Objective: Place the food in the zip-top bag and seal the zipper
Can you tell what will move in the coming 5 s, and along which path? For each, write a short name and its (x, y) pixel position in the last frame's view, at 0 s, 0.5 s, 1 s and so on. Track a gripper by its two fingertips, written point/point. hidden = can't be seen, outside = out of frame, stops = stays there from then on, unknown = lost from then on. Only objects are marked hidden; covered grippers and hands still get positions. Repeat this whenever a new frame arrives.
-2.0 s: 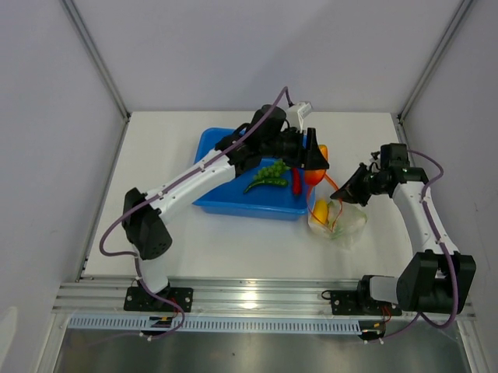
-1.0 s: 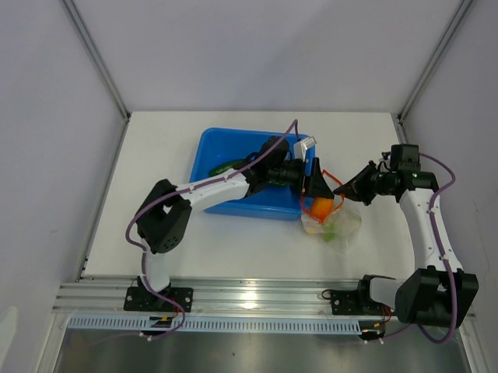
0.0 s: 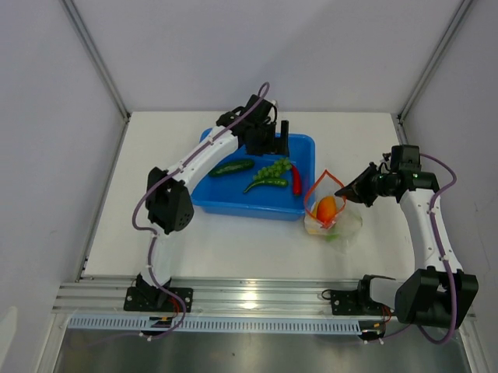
green grape bunch: (272, 169) (272, 169) (272, 169) (274, 169) (274, 169) (277, 169) (280, 170) (282, 171) (285, 170) stops
green chili pepper: (266, 183) (266, 183) (266, 183) (267, 183) (267, 183) (269, 185) (271, 188) (272, 189) (274, 190) stops
robot's left gripper: (264, 155)/(288, 155) (258, 169)/(279, 169) (260, 172)/(279, 170) (259, 172)/(277, 167) (260, 169)/(277, 161) (267, 174)/(286, 167) (268, 175)/(282, 171) (268, 176)/(282, 172) (277, 176)/(286, 173) (284, 174)/(285, 173) (285, 174)/(285, 174)
robot's right gripper: (337, 193)/(337, 193) (336, 197)/(336, 197) (334, 198)/(334, 198) (333, 197)/(333, 197) (333, 198)/(333, 198) (333, 199)/(333, 199) (334, 201)/(334, 201) (334, 200)/(334, 200) (334, 204)/(334, 204) stops

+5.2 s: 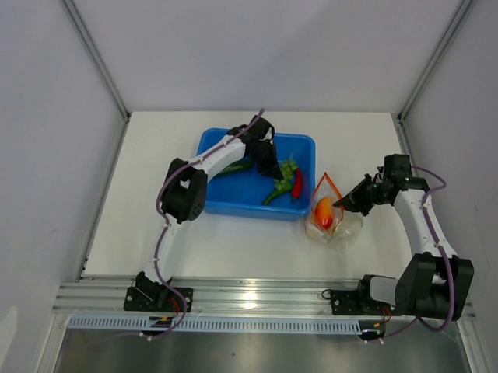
orange-red mango: (324, 212) (324, 212) (323, 213) (323, 215) (324, 219) (322, 222) (324, 223) (326, 222) stops
green grape bunch: (286, 173) (281, 176) (280, 166) (292, 172) (312, 193) (322, 209) (317, 220) (313, 227) stops
clear bag with orange zipper: (333, 215) (333, 215) (333, 216) (332, 217) (332, 218) (327, 222) stops
yellow food piece: (316, 221) (316, 221) (316, 221) (316, 222) (314, 224) (312, 227) (312, 229) (313, 232) stops
white and green vegetable: (344, 226) (344, 226) (344, 226) (344, 227) (345, 229) (341, 236) stops
robot's left gripper: (283, 179)/(283, 179) (280, 167)/(280, 167) (281, 148)/(281, 148) (299, 160)/(299, 160) (316, 179)/(316, 179) (328, 195)/(328, 195) (318, 208)/(331, 206) (297, 199)/(317, 201) (289, 211)/(295, 212) (295, 219)/(299, 219) (303, 221)/(303, 221)

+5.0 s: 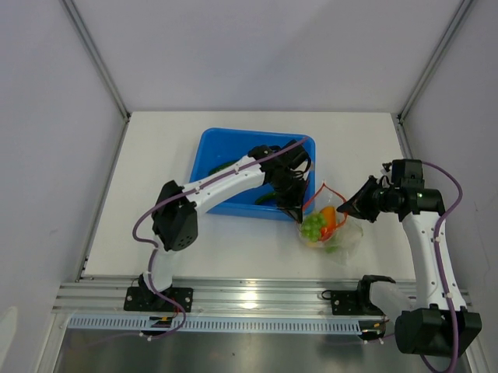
orange-red mango: (328, 222) (335, 215) (343, 215) (342, 222) (340, 219) (336, 218) (333, 217) (332, 213) stops
green grape bunch: (313, 227) (330, 222) (330, 227) (325, 232) stops
robot's left gripper: (301, 222)/(301, 222) (314, 218)/(314, 218) (312, 215)/(312, 215) (312, 223)/(312, 223) (305, 206)/(316, 211) (274, 148)/(299, 149) (253, 155)/(274, 163) (251, 175)/(269, 180) (265, 188)/(284, 193) (267, 195)/(287, 198) (267, 197)/(279, 198)
robot's right gripper: (339, 209)/(339, 209) (353, 193)/(353, 193) (357, 201)/(357, 201) (356, 213)/(356, 213) (354, 211)/(354, 211) (351, 210)/(351, 210) (348, 206)/(348, 206) stops

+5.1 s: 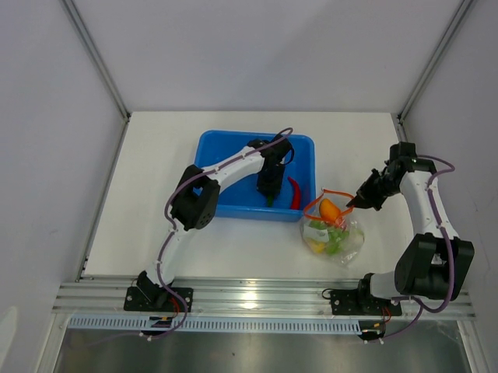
green chili pepper: (272, 191) (271, 190) (272, 181) (287, 198) (297, 214) (306, 223) (317, 220) stops
robot's left gripper: (268, 197)/(276, 198) (267, 196)/(272, 197) (270, 180)/(275, 181) (287, 202)/(292, 203) (296, 219)/(300, 219) (306, 231)/(310, 230) (313, 223)/(319, 222) (312, 220)/(332, 214) (309, 208)/(328, 205) (252, 173)/(276, 176) (221, 157)/(244, 165)

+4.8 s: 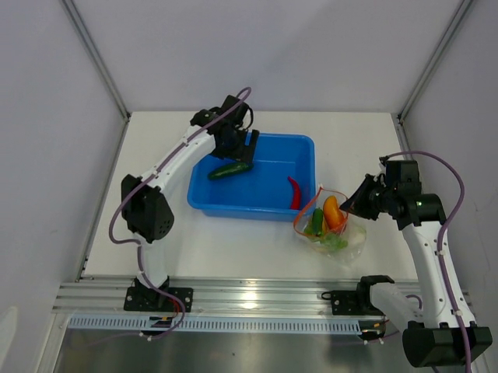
orange-red mango: (333, 213) (333, 214) (333, 214) (334, 214) (335, 214) (335, 215) (335, 217) (334, 219) (328, 227) stops
green grape bunch: (322, 235) (322, 235) (322, 235) (322, 235) (323, 235) (323, 236) (322, 237) (321, 239) (314, 243) (321, 245) (321, 245)
dark green cucumber: (230, 169) (230, 169) (231, 169) (230, 172) (235, 181) (264, 184) (292, 197) (321, 206) (344, 199) (339, 201) (338, 197)
clear bag with orange zipper: (331, 227) (331, 227) (331, 227) (331, 227) (331, 227) (332, 227) (332, 229) (331, 231) (325, 237) stops
white and green vegetable: (349, 239) (349, 239) (349, 239) (349, 239) (349, 239) (349, 239) (349, 240) (348, 243) (341, 252) (346, 246) (345, 246)
robot's left gripper: (225, 158)/(249, 164) (214, 155)/(235, 163) (219, 168)/(238, 174) (224, 172)/(236, 175) (228, 181)/(239, 183) (260, 187)/(270, 191) (289, 227)/(296, 232) (324, 199)/(329, 205) (344, 198)/(345, 202) (338, 201)/(339, 203) (338, 197)/(338, 198)
robot's right gripper: (341, 207)/(341, 207) (341, 211)/(341, 211) (340, 210)/(340, 210) (341, 209)/(341, 209) (341, 207)/(341, 207) (342, 206)/(342, 206) (343, 208)/(343, 208) (337, 214)/(337, 214) stops

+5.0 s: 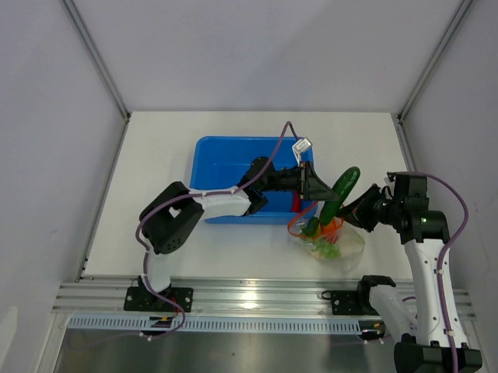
green grape bunch: (321, 245) (321, 245) (322, 246) (323, 247) (325, 248) (327, 249) (329, 249) (329, 251) stops
green chili pepper: (310, 228) (304, 229) (297, 229) (293, 230) (290, 231) (288, 234) (289, 238) (284, 237) (286, 237) (289, 238) (290, 238)
dark green cucumber: (339, 196) (331, 208) (322, 217) (319, 222) (316, 226) (317, 232) (320, 237) stops
robot's left gripper: (339, 196)/(339, 197) (327, 211)/(329, 211) (319, 220)/(321, 221) (309, 225)/(313, 229) (309, 227)/(312, 233) (311, 231)/(315, 235) (316, 234)/(321, 238) (305, 230)/(316, 243) (301, 206)/(314, 222) (283, 148)/(308, 153) (266, 174)/(291, 173)

